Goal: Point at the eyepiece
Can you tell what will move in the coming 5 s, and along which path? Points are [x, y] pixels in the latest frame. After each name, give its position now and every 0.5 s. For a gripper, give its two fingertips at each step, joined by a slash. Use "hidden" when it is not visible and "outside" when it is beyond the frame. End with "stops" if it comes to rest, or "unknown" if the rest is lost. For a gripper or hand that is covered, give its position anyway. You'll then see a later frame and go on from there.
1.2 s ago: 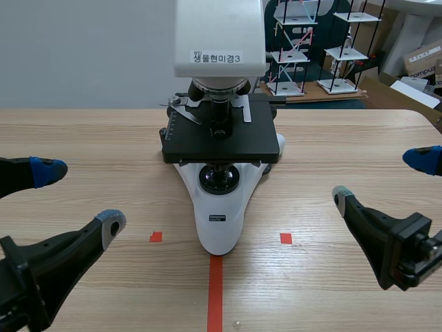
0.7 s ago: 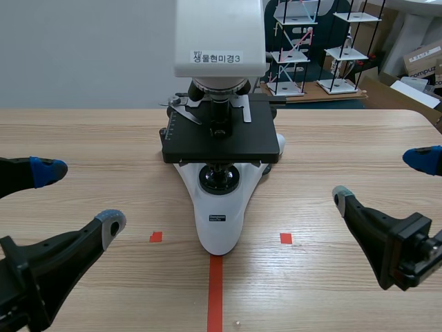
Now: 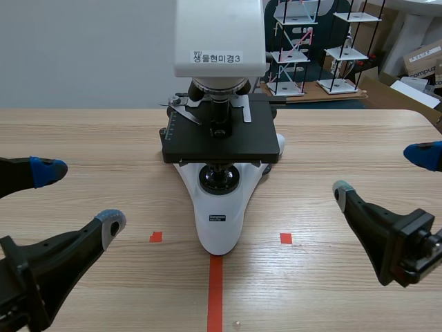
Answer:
right gripper: [404, 152]/[336, 184] [398, 155]/[344, 180] [406, 104]/[375, 116] [432, 24]/[404, 30] outside outside outside outside outside outside outside

